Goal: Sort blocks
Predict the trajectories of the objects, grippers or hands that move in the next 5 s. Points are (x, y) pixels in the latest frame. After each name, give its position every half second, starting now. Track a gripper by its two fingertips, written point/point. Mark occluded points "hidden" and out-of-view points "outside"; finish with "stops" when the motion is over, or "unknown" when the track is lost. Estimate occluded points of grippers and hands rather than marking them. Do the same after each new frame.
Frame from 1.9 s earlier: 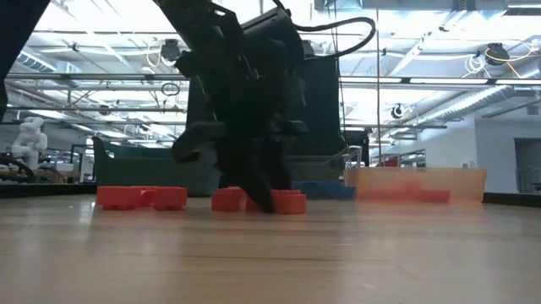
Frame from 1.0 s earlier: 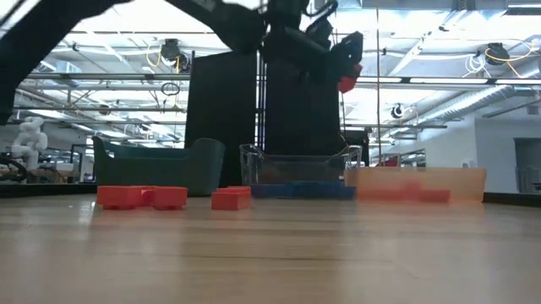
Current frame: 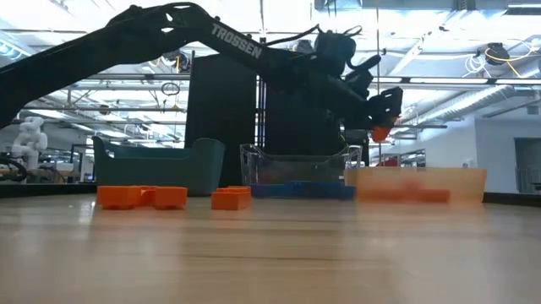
orange toy brick: (382, 130) (380, 169) (379, 189) stops
orange toy brick: (230, 199) (230, 199) (230, 199) (230, 199) (243, 199) (251, 199) (246, 199) (252, 199) (296, 156) (347, 103) (373, 108)
robot's left gripper: (382, 125)/(392, 123) (383, 116)/(406, 109) (370, 35)/(377, 19) (252, 120)/(274, 121) (205, 177)/(236, 186) (234, 168)/(271, 168) (228, 207)/(266, 211) (242, 222)/(259, 224) (351, 142)/(365, 135) (352, 89)/(361, 80) (375, 103)/(385, 95)

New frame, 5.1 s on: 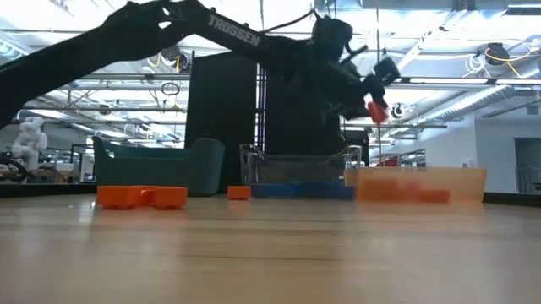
orange toy brick: (377, 112) (374, 139) (379, 170) (382, 188) stops
orange toy brick: (118, 198) (118, 198) (118, 198) (118, 198) (118, 198) (118, 198) (118, 198) (118, 198) (118, 198) (100, 198) (100, 198)
curved orange toy brick: (138, 196) (138, 196) (138, 196) (138, 196) (138, 196) (138, 196) (138, 196) (138, 196) (138, 196) (129, 196) (123, 197)
robot's left gripper: (377, 111)/(387, 104) (374, 138)/(385, 132) (368, 143)/(389, 132) (398, 67)/(419, 48) (295, 58)/(268, 40) (212, 123)/(163, 120) (190, 167)/(146, 172) (195, 179)/(152, 186) (197, 179)/(151, 185) (181, 207)/(134, 216) (184, 201)/(166, 206)

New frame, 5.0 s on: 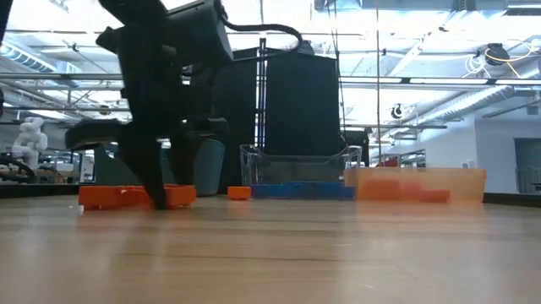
orange toy brick: (172, 197) (309, 79) (344, 56) (372, 91) (383, 117) (381, 132) (382, 158) (386, 187) stops
robot's left gripper: (184, 201)/(166, 206) (316, 79)/(320, 76) (345, 53)/(354, 46) (382, 84)/(392, 79) (377, 117)/(386, 109) (374, 135)/(384, 128) (373, 137)/(384, 130) (385, 123)/(400, 109) (375, 16)/outside (233, 42)/(224, 32) (126, 105)/(137, 95)

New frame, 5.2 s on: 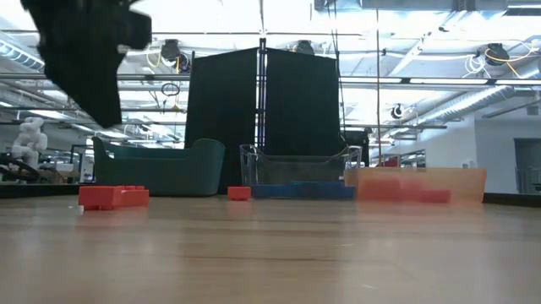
orange toy brick: (100, 198) (100, 198) (100, 198) (100, 198) (104, 198) (145, 178) (255, 117) (339, 86) (368, 113) (366, 131) (371, 163)
robot's left gripper: (110, 126)/(119, 122) (106, 160)/(95, 159) (112, 159)/(94, 160) (106, 180)/(84, 189) (98, 209)/(86, 217) (138, 180)/(134, 182) (295, 81)/(305, 75) (345, 83)/(354, 78) (369, 114)/(379, 110) (364, 135)/(374, 131) (362, 132)/(375, 126)

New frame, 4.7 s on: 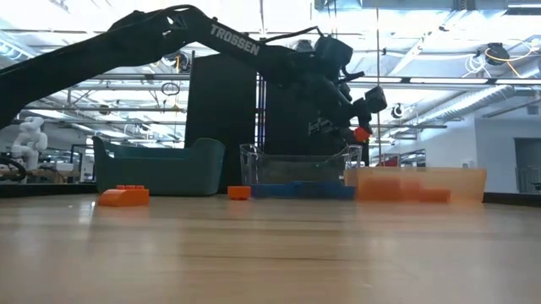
orange toy brick: (362, 133) (379, 189) (385, 190) stops
curved orange toy brick: (123, 197) (123, 197) (123, 197) (123, 197) (123, 197) (123, 197) (123, 197) (123, 197) (124, 197) (126, 198) (190, 174)
robot's left gripper: (360, 136)/(372, 131) (365, 129)/(378, 122) (387, 72)/(396, 60) (237, 36)/(220, 14) (129, 108)/(135, 101) (115, 163)/(129, 163) (117, 163)/(135, 162) (123, 164)/(144, 163) (120, 194)/(140, 198) (114, 213)/(125, 216) (165, 191)/(177, 190)

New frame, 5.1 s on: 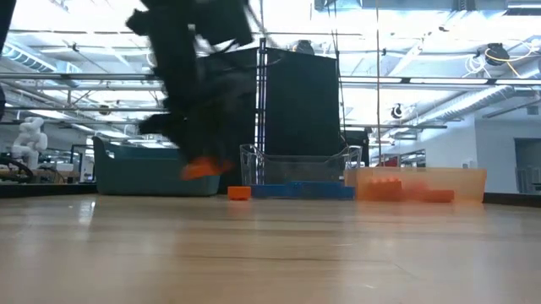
curved orange toy brick: (206, 168) (293, 93) (346, 98) (377, 116) (378, 127) (382, 151) (387, 179) (388, 185) stops
robot's left gripper: (198, 176)/(211, 172) (293, 100)/(303, 92) (345, 100)/(354, 92) (379, 115)/(387, 107) (378, 129)/(388, 123) (371, 133)/(390, 121) (356, 37)/(372, 28) (267, 121)/(252, 118) (227, 165)/(214, 170) (235, 170)/(243, 172) (235, 190)/(245, 194)

